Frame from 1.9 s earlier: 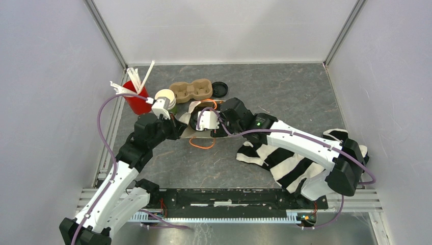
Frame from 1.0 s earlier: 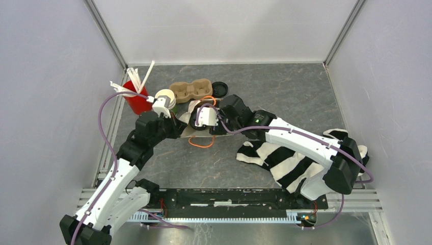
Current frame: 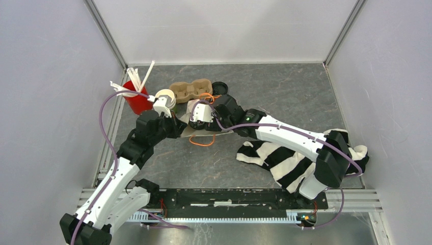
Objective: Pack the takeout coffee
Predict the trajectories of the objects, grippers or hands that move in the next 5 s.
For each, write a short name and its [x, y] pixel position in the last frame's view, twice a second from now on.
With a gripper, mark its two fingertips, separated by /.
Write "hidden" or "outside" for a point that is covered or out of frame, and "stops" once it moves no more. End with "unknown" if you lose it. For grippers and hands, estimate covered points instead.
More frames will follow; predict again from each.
coffee cup with black lid: [198, 121] [198, 121] [199, 123] [202, 125] [204, 129] [202, 129] [201, 127] [199, 126] [200, 125] [202, 125] hidden
robot's left gripper: [186, 124]/[186, 124] [186, 124]/[186, 124] [187, 124]/[187, 124] [188, 124]/[188, 124] [191, 127]/[191, 127] [188, 123]/[188, 123] [187, 120]/[187, 120] [188, 120]/[188, 120] [190, 119]/[190, 119] [182, 112]/[193, 110] [156, 86]/[174, 80]
robot's right gripper: [219, 121]/[222, 104] [216, 116]/[220, 100] [216, 121]/[220, 104] [224, 129]/[227, 112] [223, 133]/[224, 117] [220, 138]/[221, 121] [218, 133]/[220, 117] [216, 132]/[221, 112] [207, 126]/[217, 106] [213, 114]/[228, 93] [245, 84]/[269, 70]

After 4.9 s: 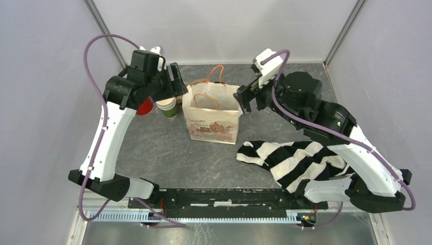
white wrapped straw: hidden hidden hidden hidden [144, 76] [158, 58] [197, 90] [199, 110] stops
robot's left gripper: [169, 95]/[186, 90] [148, 69]/[167, 64] [145, 61]/[161, 62] [152, 65]/[154, 66] [151, 48]/[151, 48] [147, 41]/[147, 41] [195, 70]/[195, 70] [191, 72]/[204, 76] [132, 65]/[151, 58] [128, 72]/[132, 70] [134, 71]/[138, 68]
robot's right gripper: [234, 93]/[256, 75] [250, 90]/[271, 77] [254, 95]/[274, 81] [250, 99]/[270, 84] [247, 102]/[267, 85] [248, 98]/[269, 82] stops

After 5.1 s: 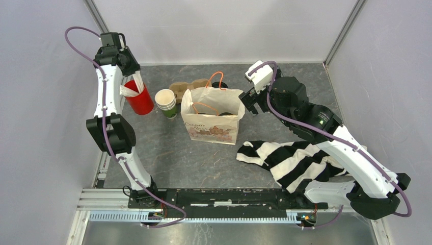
white wrapped straw: [138, 86] [138, 86] [138, 86] [138, 85] [138, 85] [138, 85] [139, 83] [133, 67] [164, 56] [192, 75] [213, 112]
robot's left gripper: [135, 71]/[139, 69] [137, 70]/[141, 68] [137, 72]/[140, 70] [136, 67]/[139, 66] [135, 67]/[139, 65] [138, 70]/[140, 69] [141, 69]/[141, 69] [121, 42]/[121, 42] [154, 32]/[154, 32] [181, 50]/[181, 50] [203, 74]/[211, 77]

